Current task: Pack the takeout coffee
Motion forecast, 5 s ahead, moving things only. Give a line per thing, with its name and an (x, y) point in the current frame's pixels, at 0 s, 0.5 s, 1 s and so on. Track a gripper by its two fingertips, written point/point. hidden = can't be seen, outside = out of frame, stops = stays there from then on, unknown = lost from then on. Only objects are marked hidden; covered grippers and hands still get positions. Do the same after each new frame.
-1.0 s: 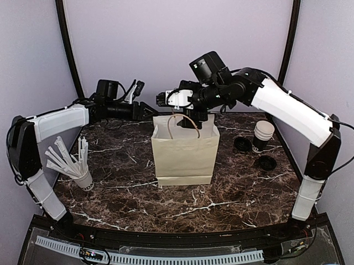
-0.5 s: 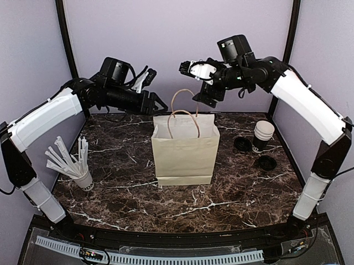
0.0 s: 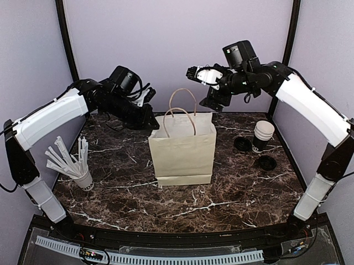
cream paper bag with handles: (183, 148) (186, 155) (185, 165) (184, 174) (183, 177) (193, 160) (203, 155) (207, 153) stops
coffee cup with black lid: hidden (173, 161) (172, 168) (172, 173) (173, 175) (181, 163) (190, 157) hidden hidden hidden hidden
brown cardboard cup carrier: hidden hidden hidden hidden (193, 176) (199, 170) hidden hidden hidden hidden hidden
robot's left gripper: (156, 128)/(159, 128) (158, 139)/(159, 140) (151, 167)/(151, 167) (146, 181)/(146, 182) (150, 166)/(151, 166) (165, 143)/(166, 143) (180, 128)/(181, 127) (164, 118)/(175, 118) (89, 133)/(97, 133) (67, 157)/(75, 156) (68, 155)/(76, 154)
robot's right gripper: (202, 103)/(209, 79) (222, 93)/(232, 71) (232, 109)/(241, 88) (235, 109)/(245, 89) (234, 110)/(243, 90) (235, 116)/(244, 96) (244, 114)/(256, 96) (246, 112)/(259, 95) (258, 107)/(274, 97) (252, 109)/(267, 100) (251, 109)/(264, 101)

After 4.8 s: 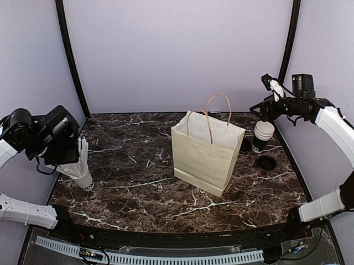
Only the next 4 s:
white paper-wrapped straw: (76, 163) (76, 163) (76, 163) (75, 137) (86, 90) (173, 90) (189, 91) (188, 91) (207, 127)
robot's left gripper: (68, 156)/(79, 155) (67, 153)/(74, 152) (72, 153)/(72, 153) (59, 114)/(60, 114) (81, 71)/(81, 71) (160, 74)/(160, 75) (186, 82)/(186, 82) (162, 66)/(163, 67) (210, 110)/(211, 112)

